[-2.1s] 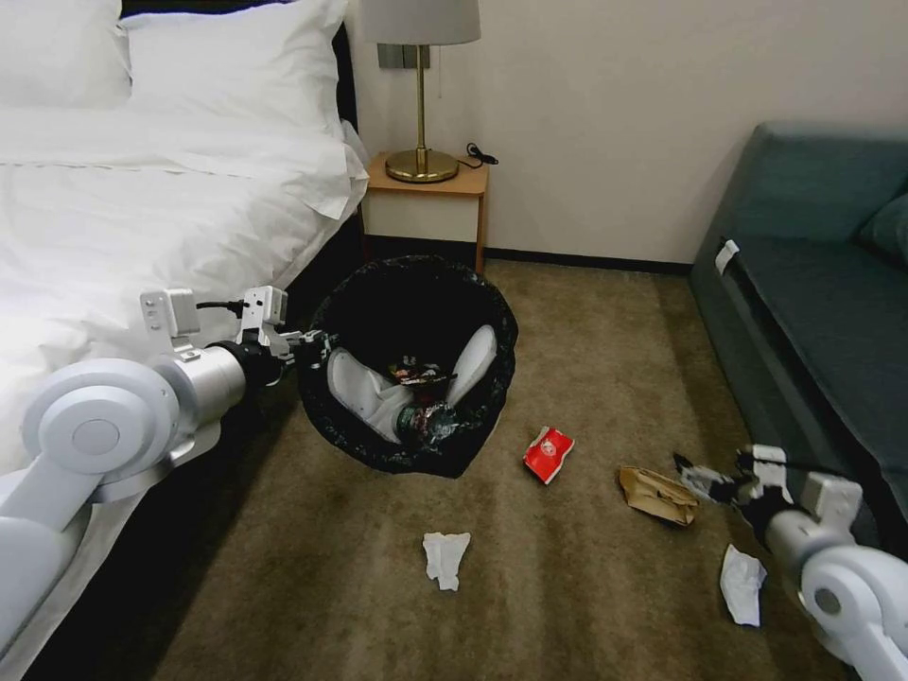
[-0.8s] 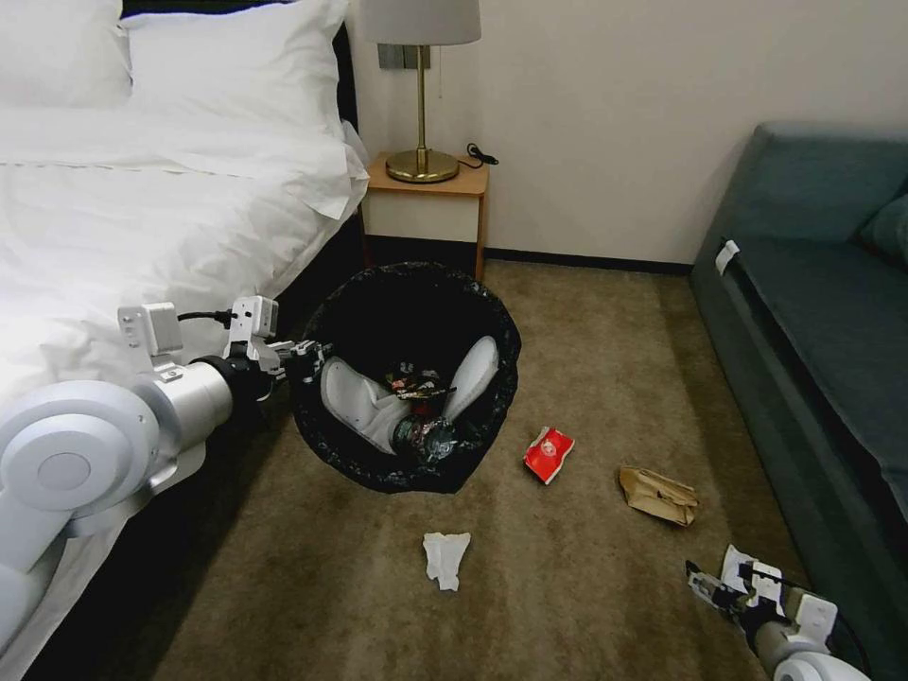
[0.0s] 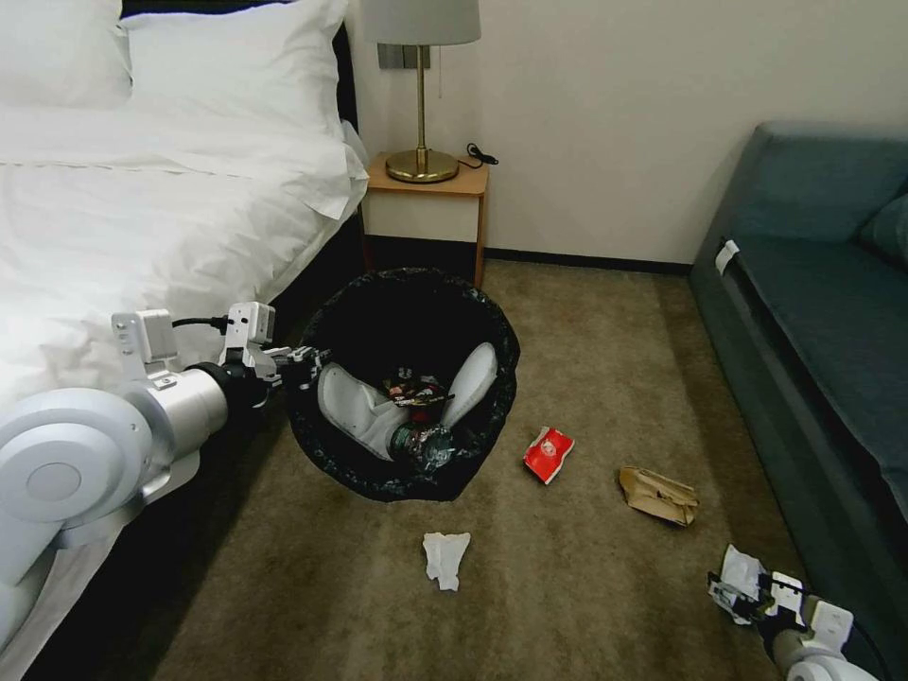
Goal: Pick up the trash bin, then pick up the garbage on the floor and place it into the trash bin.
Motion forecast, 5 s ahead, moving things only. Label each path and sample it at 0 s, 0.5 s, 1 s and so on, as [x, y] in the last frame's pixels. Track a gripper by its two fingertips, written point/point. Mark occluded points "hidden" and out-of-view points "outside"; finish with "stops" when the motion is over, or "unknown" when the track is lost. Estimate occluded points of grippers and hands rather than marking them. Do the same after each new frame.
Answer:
trash bin with black liner: [403, 384] [392, 390] [384, 400] [380, 396] [381, 396] [382, 396] [381, 396] [381, 397] [383, 400] stops
robot's left gripper: [334, 348]/[335, 348] [320, 353]/[321, 353] [316, 358]/[316, 358] [308, 355]/[309, 355] [310, 355]/[311, 355] [311, 354]/[311, 354] [308, 351]/[309, 351] [310, 355]/[311, 355] [311, 358]/[312, 358] stops
robot's right gripper: [775, 604]/[714, 577] [774, 607]/[715, 579] [780, 607]/[720, 581] [766, 601]/[708, 575] [752, 601]/[696, 576] [764, 588]/[707, 563] [755, 592]/[701, 564] [768, 595]/[714, 565] [777, 594]/[722, 564] [768, 606]/[718, 576] [751, 588]/[732, 577]

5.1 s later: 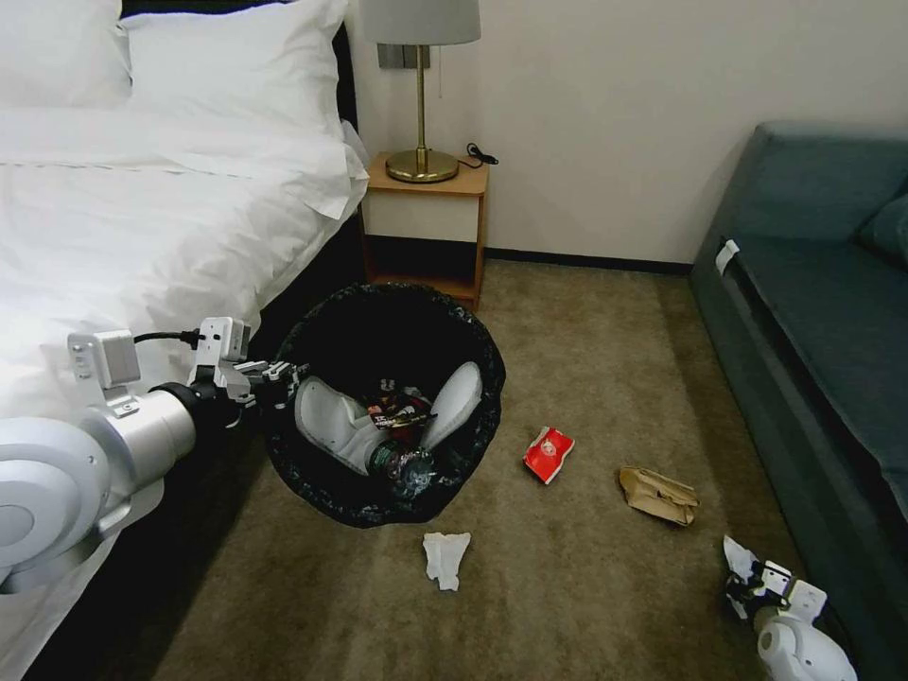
trash bin with black liner: [386, 404] [386, 407] [394, 423] [397, 416] [400, 410] [395, 397] [399, 383] [393, 376] [389, 375] [380, 375] [381, 376]
white plastic wrapper: [741, 575] [748, 514] [746, 335] [593, 303] [439, 272] [380, 299] [365, 308] [354, 378] [350, 387] [341, 387] [342, 389]
robot's left gripper: [316, 361]/[317, 361] [316, 364]/[317, 364] [329, 380]/[330, 380] [347, 390]/[348, 390] [344, 375]/[345, 375] [338, 358]/[338, 358] [339, 347]/[340, 347] [330, 343]/[331, 343] [328, 345]/[329, 345] [317, 344]/[318, 344] [318, 343]/[319, 343]
robot's right gripper: [747, 584]/[733, 576] [755, 507]/[754, 507] [741, 314]/[741, 314] [590, 218]/[590, 218] [431, 254]/[431, 254] [371, 326]/[370, 326] [375, 310]/[352, 323] [398, 273]/[346, 296] [439, 223]/[382, 241] [598, 209]/[549, 206] [634, 372]/[591, 370]

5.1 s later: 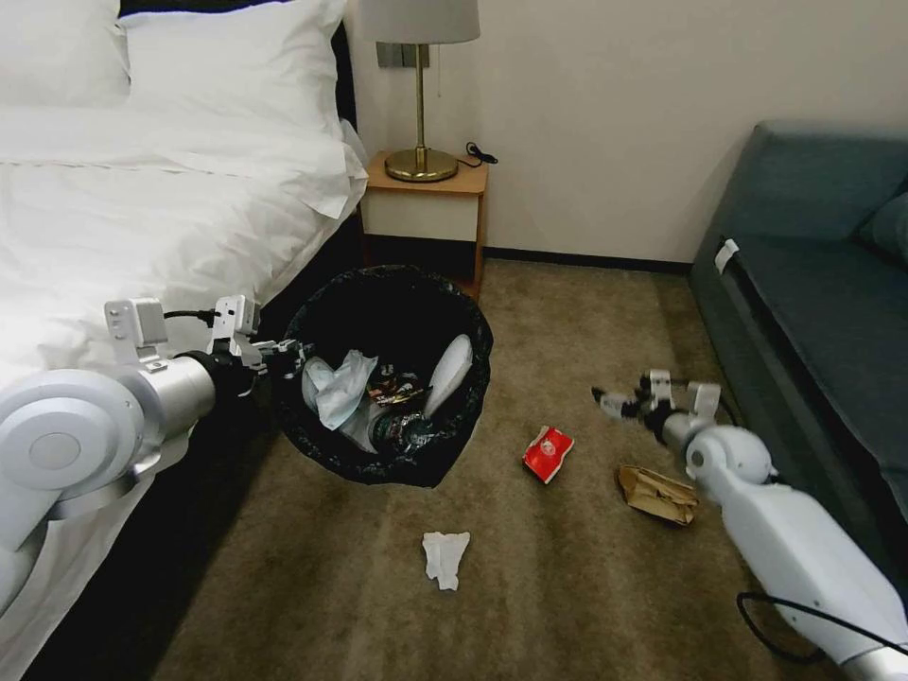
trash bin with black liner: [382, 376] [385, 384] [386, 392] [385, 393] [384, 392] [383, 392] [382, 396] [380, 400] [387, 405] stops
white plastic wrapper: [342, 389] [345, 396] [345, 402] [343, 402] [342, 401] [340, 401] [337, 405] [333, 409] [344, 412] stops
brown paper bag: [658, 495] [658, 495] [658, 495] [653, 497] [647, 500] [646, 488] [665, 414] [684, 340] [593, 249] [450, 258] [418, 276]
robot's left gripper: [319, 343]/[320, 343] [322, 349]/[322, 349] [323, 355]/[324, 355] [320, 357]/[321, 357] [318, 355]/[319, 355] [319, 354]/[320, 354] [316, 354]/[317, 354] [312, 363]/[313, 363] [322, 363]/[322, 363] [329, 363]/[330, 363] [332, 364]/[333, 364]
robot's right gripper: [636, 390]/[593, 387] [661, 452]/[618, 449] [673, 475]/[630, 472] [667, 486]/[624, 482] [649, 490]/[627, 488] [631, 482]/[630, 482] [661, 443]/[661, 443] [671, 302]/[671, 302] [580, 190]/[580, 190] [428, 245]/[428, 245] [357, 292]/[357, 292]

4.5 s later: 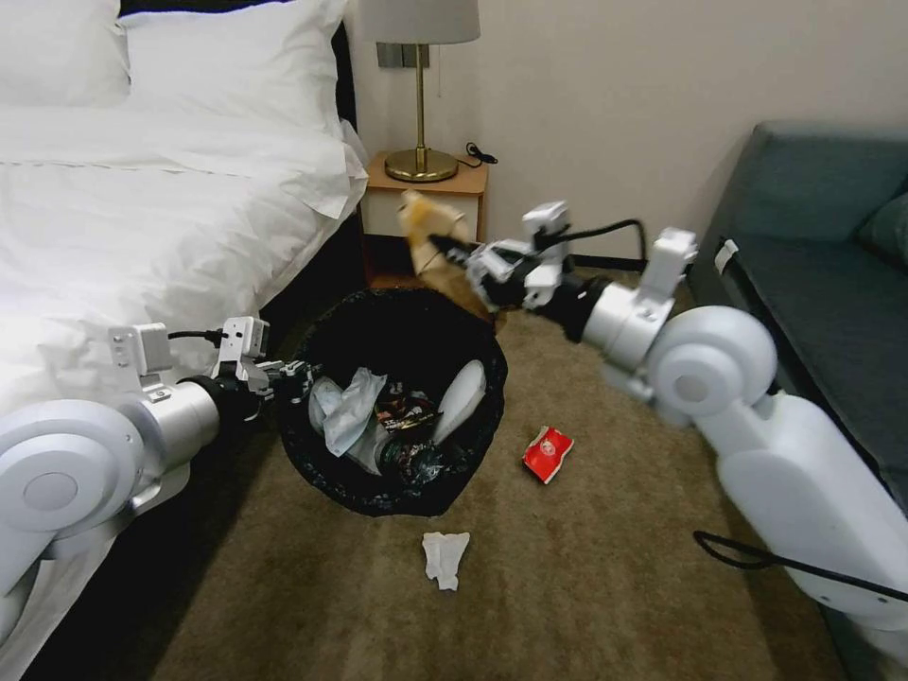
trash bin with black liner: [393, 402] [391, 401] [389, 400] [385, 392] [378, 381] [369, 374] [364, 366] stops
white plastic wrapper: [352, 410] [350, 410] [348, 410] [345, 404] [339, 395] [331, 390] [324, 382] [321, 376] stops
brown paper bag: [450, 258] [418, 276] [386, 294] [373, 298] [370, 293] [362, 292] [352, 301] [340, 327] [353, 378] [349, 389] [342, 389]
robot's left gripper: [329, 363]/[330, 363] [332, 364]/[333, 364] [331, 361]/[332, 361] [325, 351]/[326, 351] [321, 347]/[322, 347] [313, 343]/[314, 343] [311, 335]/[312, 335] [306, 331]/[306, 331] [308, 328]/[308, 328] [311, 329]/[312, 329] [302, 333]/[303, 333]
robot's right gripper: [428, 245]/[428, 245] [357, 292]/[357, 292] [342, 315]/[341, 316] [355, 316]/[331, 334] [371, 306]/[317, 348] [363, 295]/[306, 342] [360, 296]/[301, 346] [360, 286]/[299, 332] [378, 331]/[322, 357] [391, 298]/[334, 319] [454, 197]/[395, 206]

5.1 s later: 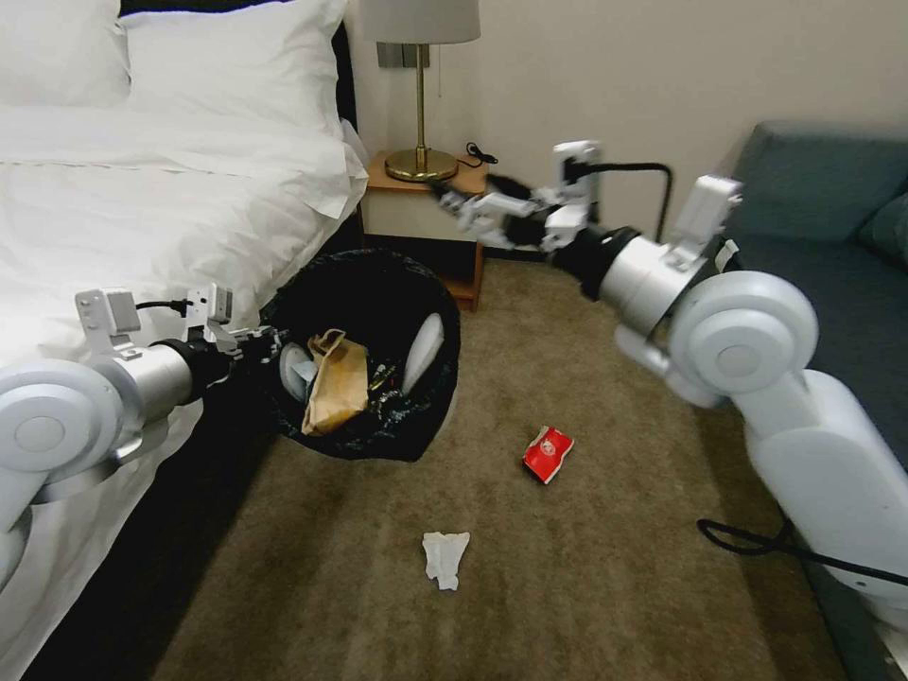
trash bin with black liner: [356, 355] [345, 345] [348, 338] [353, 338] [357, 338] [362, 341] [363, 344] stops
robot's left gripper: [297, 331]/[298, 330] [284, 320]/[285, 320] [285, 311]/[286, 311] [287, 307]/[288, 307] [291, 309]/[292, 309] [296, 312]/[297, 311] [297, 314]/[298, 314] stops
robot's right gripper: [480, 182]/[422, 187] [617, 202]/[563, 194] [602, 376]/[556, 379] [547, 448]/[505, 463] [492, 490]/[452, 510] [455, 509]/[415, 531] [462, 528]/[423, 549] [469, 540]/[430, 560] [474, 540]/[436, 560] [463, 541]/[444, 552] [454, 548]/[454, 548]

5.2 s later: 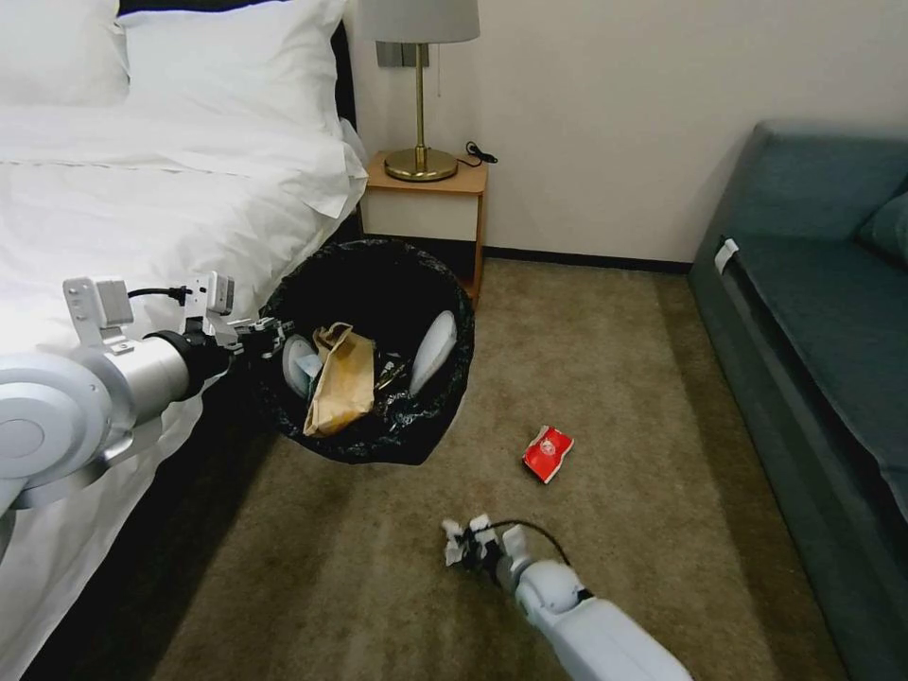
trash bin with black liner: [365, 352] [363, 354] [364, 366] [379, 380] [397, 386] [393, 383] [389, 385] [385, 386] stops
white plastic wrapper: [318, 367] [315, 370] [318, 381] [332, 390] [350, 393] [346, 390] [343, 391] stops
brown paper bag: [340, 380] [338, 383] [341, 393] [355, 404] [372, 407] [366, 404] [363, 406] stops
crumpled white tissue: [455, 542] [516, 407] [558, 266] [497, 213] [377, 322] [352, 350] [353, 355] [354, 360] stops
robot's left gripper: [300, 320]/[301, 320] [298, 323]/[299, 322] [299, 333]/[300, 333] [321, 347]/[321, 347] [339, 344]/[340, 344] [335, 342]/[336, 342] [331, 342]/[332, 342] [329, 344]/[330, 344] [323, 350]/[324, 350] [314, 345]/[315, 345] [314, 343]/[315, 343]
robot's right gripper: [457, 535]/[457, 535] [517, 407]/[517, 407] [576, 256]/[576, 256] [478, 210]/[478, 210] [374, 316]/[374, 316] [379, 312]/[349, 337] [392, 281]/[334, 329] [420, 179]/[354, 219] [542, 183]/[479, 194] [650, 267]/[584, 273] [709, 329]/[637, 334]

